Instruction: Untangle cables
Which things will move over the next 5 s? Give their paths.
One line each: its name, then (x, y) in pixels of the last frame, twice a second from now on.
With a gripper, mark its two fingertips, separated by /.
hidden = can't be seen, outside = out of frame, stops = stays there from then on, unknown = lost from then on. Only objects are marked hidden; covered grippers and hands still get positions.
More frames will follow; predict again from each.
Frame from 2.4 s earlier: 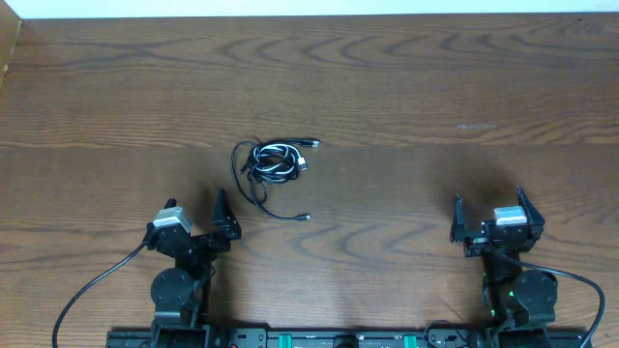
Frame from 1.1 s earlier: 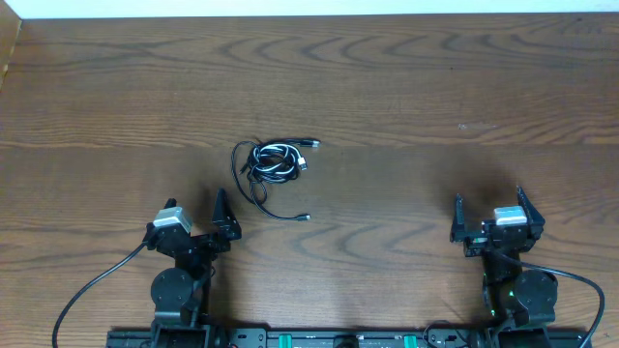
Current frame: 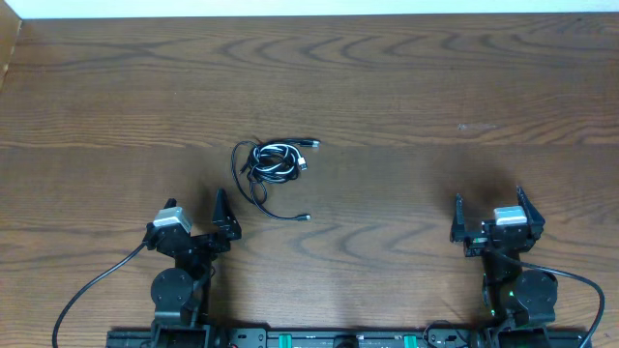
robot's left gripper: (174, 202)/(222, 196) (174, 202)/(222, 196) (174, 202)/(222, 196) (174, 202)/(222, 196) (174, 202)/(222, 196) (165, 193)/(215, 188) (94, 191)/(162, 187) (86, 83)/(170, 84) (150, 89)/(215, 85) (222, 113)/(264, 108) (249, 163)/(272, 153)
robot's right gripper: (458, 196)/(514, 190) (458, 196)/(514, 190) (458, 196)/(514, 190) (458, 196)/(514, 190) (458, 196)/(514, 190) (472, 184)/(535, 180) (513, 194)/(595, 201) (526, 178)/outside (470, 79)/(548, 45) (402, 91)/(443, 55) (385, 99)/(410, 83)

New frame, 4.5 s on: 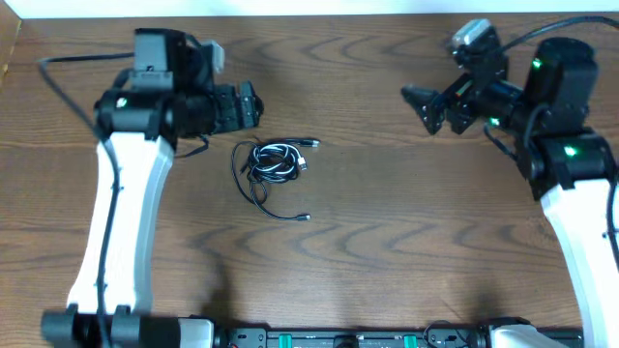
black cable: (268, 170) (269, 175) (270, 180) (283, 186) (291, 188) (292, 189) (293, 187) (297, 181) (306, 150) (308, 143) (317, 142)
white cable: (279, 161) (280, 165) (281, 168) (294, 179) (302, 181) (303, 181) (303, 179) (305, 173) (306, 138) (311, 130) (319, 129)
robot's left gripper: (222, 113)/(264, 108) (249, 163)/(272, 153) (256, 182)/(266, 178) (272, 174)/(273, 174) (288, 164)/(289, 164) (269, 158)/(289, 157) (279, 179)/(301, 181) (287, 177)/(290, 176) (294, 152)/(296, 149) (302, 148)/(304, 145) (310, 147)/(312, 144)
robot's right gripper: (402, 91)/(443, 55) (385, 99)/(410, 83) (359, 114)/(377, 104) (369, 110)/(383, 106) (373, 116)/(384, 116) (351, 140)/(362, 141) (343, 153)/(356, 156) (342, 152)/(349, 153) (317, 148)/(336, 145) (319, 149)/(336, 152) (325, 137)/(345, 150)

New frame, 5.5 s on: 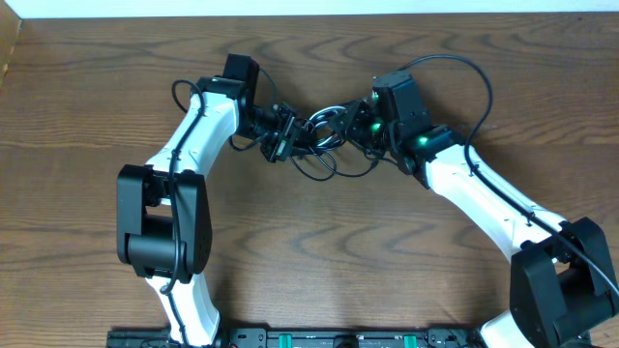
black cable: (327, 141) (328, 149) (329, 154) (329, 159) (327, 168) (328, 168) (329, 164) (329, 159) (329, 154) stops
white cable: (327, 128) (330, 133) (333, 139) (333, 146) (330, 154) (330, 155) (331, 152) (331, 149) stops
robot's left gripper: (324, 149)/(326, 146) (319, 154)/(329, 140) (316, 139)/(330, 124) (316, 142)/(327, 134) (313, 156)/(327, 150) (314, 162)/(328, 157) (322, 167)/(323, 166) (323, 161)/(324, 160) (330, 157)/(330, 155) stops
robot's right gripper: (332, 121)/(340, 127) (339, 126)/(339, 126) (345, 142)/(345, 142) (345, 153)/(345, 153) (340, 155)/(340, 155) (340, 151)/(340, 151) (342, 146)/(343, 147) (353, 124)/(360, 127) (345, 169)/(355, 167) (342, 188)/(349, 183) (356, 188)/(357, 187)

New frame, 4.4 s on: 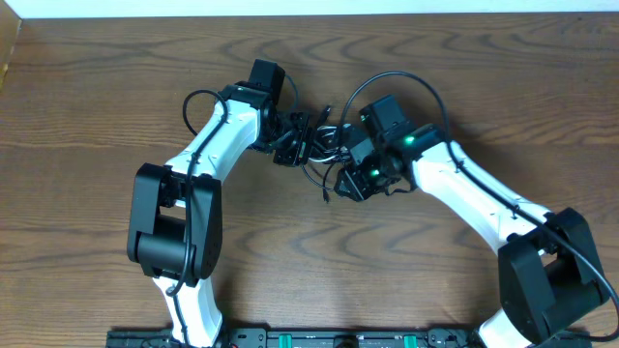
robot's right gripper: (338, 190)/(348, 182) (354, 188)/(357, 186) (349, 174)/(349, 174) (330, 158)/(344, 151) (352, 179)/(353, 179) (337, 146)/(337, 146) (353, 169)/(355, 168) (346, 176)/(359, 171) (348, 172)/(355, 169) (353, 183)/(355, 182) (345, 182)/(358, 176)

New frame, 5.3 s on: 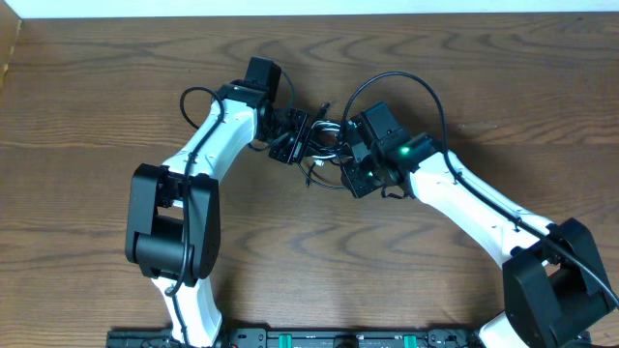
black cable: (329, 151) (334, 151) (334, 147) (334, 150) (342, 152) (346, 155) (343, 154) (341, 153) (340, 153) (339, 154) (338, 145)
white cable: (327, 142) (333, 141) (333, 139) (336, 139) (345, 139) (348, 142) (345, 143) (342, 143) (341, 143) (341, 143) (340, 135)
robot's left gripper: (327, 151)/(328, 149) (336, 151)/(337, 149) (330, 150)/(331, 148) (330, 138)/(331, 137) (337, 143)/(339, 141) (345, 147)/(346, 146) (344, 147)/(346, 146) (344, 150)/(345, 149) (347, 152)/(348, 150) (346, 151)/(347, 149) (342, 151)/(343, 149)
robot's right gripper: (343, 181)/(357, 174) (347, 171)/(347, 171) (346, 149)/(346, 149) (359, 127)/(375, 122) (352, 145)/(364, 144) (342, 162)/(355, 162) (338, 158)/(348, 159) (337, 151)/(347, 152) (339, 154)/(345, 155) (338, 153)/(343, 153) (336, 152)/(336, 152)

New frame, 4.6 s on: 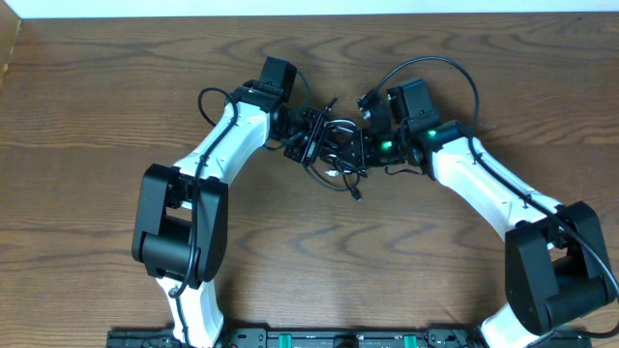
black cable: (339, 154) (338, 143) (348, 131) (350, 145) (343, 157) (347, 157) (347, 156) (349, 122) (350, 119) (348, 143) (345, 154)
white cable: (340, 143) (340, 133) (351, 125) (356, 140) (351, 150) (350, 151) (350, 148) (354, 115) (354, 109) (352, 130) (352, 147)
robot's left gripper: (345, 151)/(346, 149) (341, 149)/(342, 147) (349, 122)/(350, 121) (338, 155)/(339, 154) (332, 158)/(333, 157) (333, 159)/(334, 158) (341, 161)/(342, 159) (352, 108)/(352, 107) (345, 102)/(346, 100) (354, 140)/(355, 139) (353, 141)/(354, 139)
robot's right gripper: (337, 153)/(342, 154) (335, 149)/(335, 149) (349, 118)/(349, 118) (374, 88)/(374, 88) (375, 83)/(375, 84) (364, 125)/(368, 127) (369, 141)/(378, 143) (375, 141)/(388, 144) (375, 126)/(381, 126) (359, 134)/(362, 132) (334, 159)/(342, 158)

